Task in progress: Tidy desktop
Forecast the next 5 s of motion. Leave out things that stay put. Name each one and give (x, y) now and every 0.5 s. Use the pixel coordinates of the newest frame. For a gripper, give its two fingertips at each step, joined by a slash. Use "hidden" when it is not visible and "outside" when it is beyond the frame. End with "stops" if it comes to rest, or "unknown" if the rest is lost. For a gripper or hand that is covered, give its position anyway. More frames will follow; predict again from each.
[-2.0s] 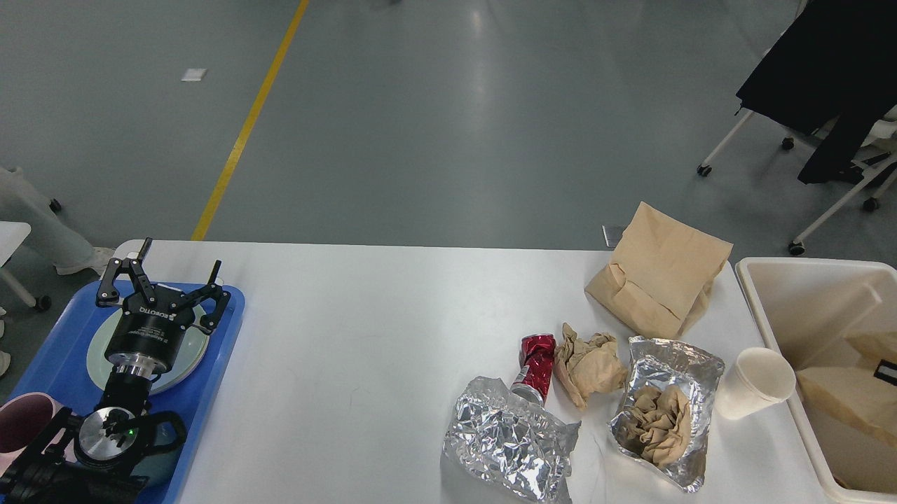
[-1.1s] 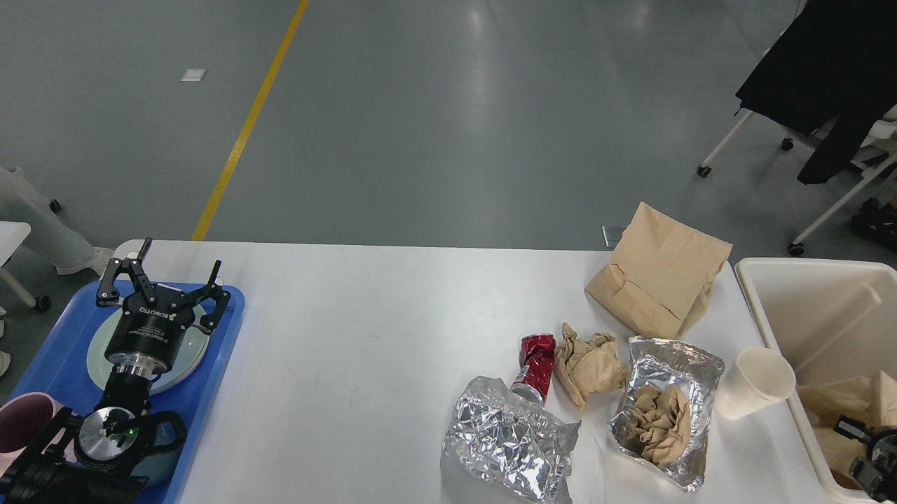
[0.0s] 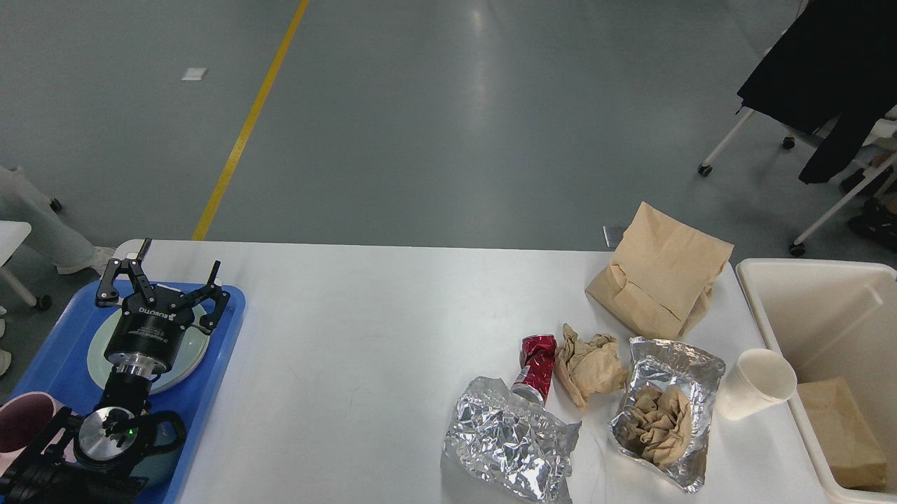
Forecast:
large brown paper bag: (660, 272) (660, 272) (660, 272) (660, 272) (660, 272) (661, 272) (662, 272) (662, 272) (663, 274) (662, 273) (657, 222)
robot's right gripper: outside (785, 217)/(879, 196) (698, 281)/(783, 252) (621, 198)/(688, 188) (597, 213)/(652, 217) (593, 261)/(644, 266) (601, 280)/(645, 285) (609, 288)/(645, 291) (625, 298)/(625, 298) (625, 297)/(625, 297) (632, 220)/(632, 220)

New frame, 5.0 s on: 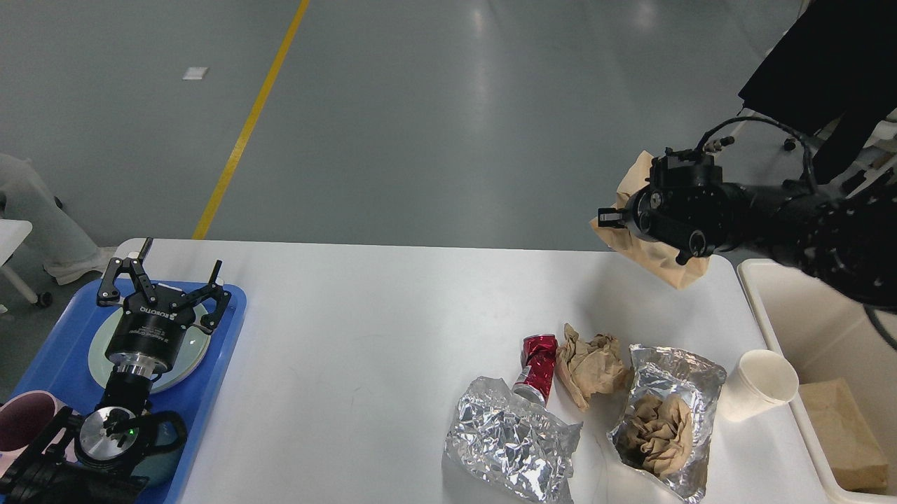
large brown paper bag: (655, 224) (731, 253) (821, 307) (871, 307) (881, 362) (871, 408) (870, 433) (869, 458) stops
robot's right gripper: (630, 225)/(630, 225) (740, 205)/(740, 205) (805, 298)/(805, 298) outside outside (874, 399)/(874, 399) (852, 416)/(852, 416) (835, 386)/outside (869, 373)/outside (889, 301)/outside (837, 292)/outside

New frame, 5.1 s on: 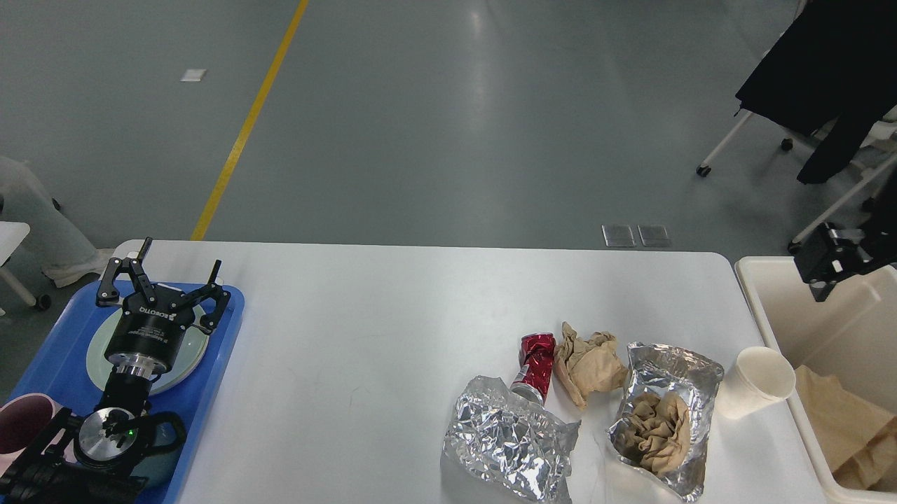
foil tray with crumpled brown paper: (666, 420) (666, 420) (666, 420) (665, 422) (663, 427) (673, 431) (710, 421) (777, 396) (849, 351) (881, 339) (875, 376)
robot's right gripper: (818, 295)/outside (712, 291)/(799, 274) (608, 363)/(672, 358) (612, 390)/(669, 390) (622, 396)/(638, 397) (626, 408)/(626, 408) (630, 415)/(630, 415) (704, 360)/(704, 360) (784, 300)/(784, 300) (856, 296)/(856, 296) (860, 351)/(860, 351)

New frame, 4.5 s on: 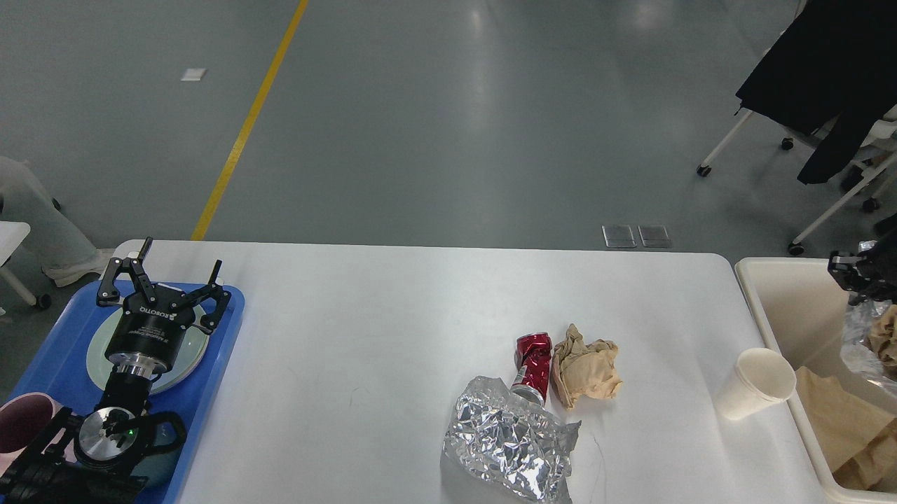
foil tray with crumpled brown paper: (880, 342) (874, 379) (868, 416) (858, 443) (858, 451) (858, 451) (858, 451) (858, 451) (858, 451) (858, 451) hidden
robot's right gripper: (857, 298)/(857, 298) (860, 355)/(860, 355) (842, 382)/(865, 391) (833, 359)/outside (829, 291)/outside (734, 285)/(818, 281) (629, 329)/(707, 308) (481, 422)/(536, 386) (441, 502)/(485, 456) (452, 496)/(488, 458) (493, 487)/(498, 480)

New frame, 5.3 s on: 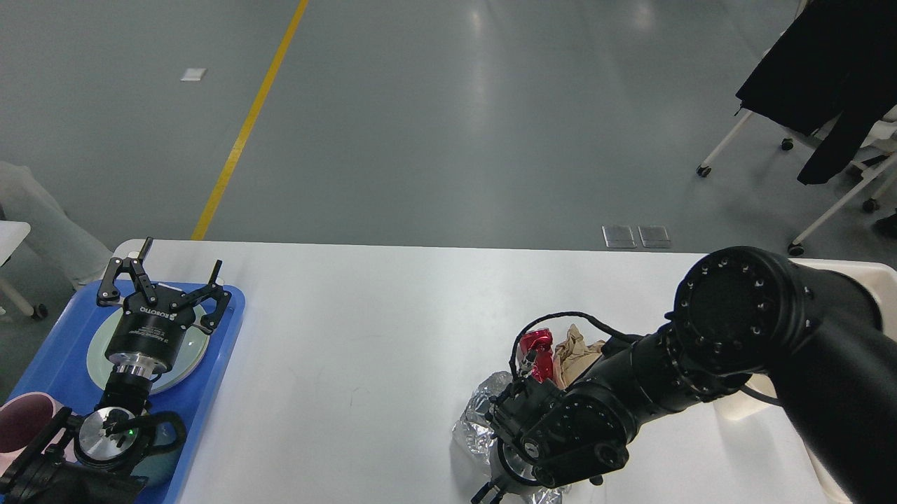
crumpled aluminium foil: (513, 440) (527, 447) (589, 404) (778, 318) (872, 298) (892, 351) (880, 394) (864, 416) (833, 427) (821, 426) (820, 426)
robot's right gripper: (496, 486)/(496, 486) (497, 484)/(497, 484) (545, 423)/(545, 423) (686, 315)/(686, 315) (856, 274)/(856, 274) (888, 336)/(888, 336) (852, 391)/(852, 391) (815, 401)/(881, 415) (817, 390)/(885, 404) (867, 348)/outside (818, 317)/outside

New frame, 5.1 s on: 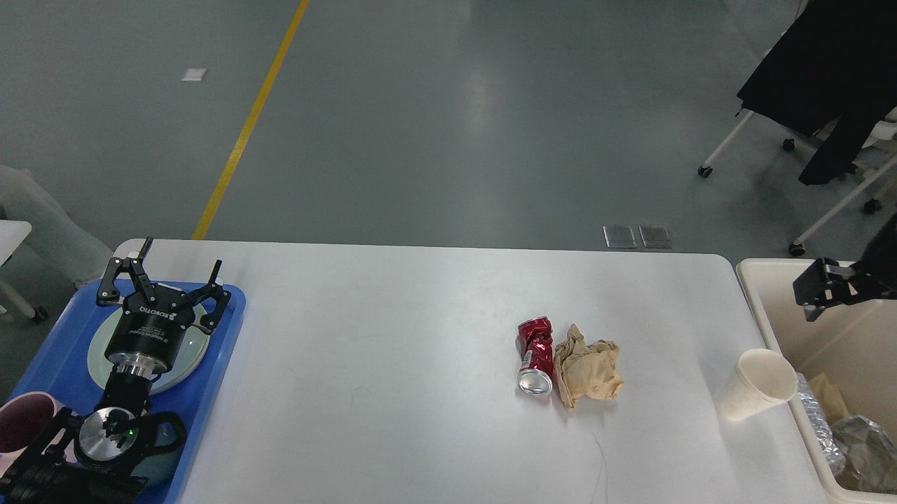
white paper cup: (755, 384) (755, 384) (755, 384) (755, 384) (754, 384) (754, 386) (767, 391) (834, 383) (836, 381) (889, 408) (879, 441)
robot's right gripper: (808, 316)/(896, 319) (740, 320)/(824, 319) (733, 331)/(806, 334) (711, 368)/(776, 372) (710, 377)/(757, 380) (727, 391)/(727, 391) (737, 391)/(737, 391) (805, 370)/(805, 370) (805, 363)/(805, 363) (895, 385)/(895, 385) (871, 424)/(871, 424)

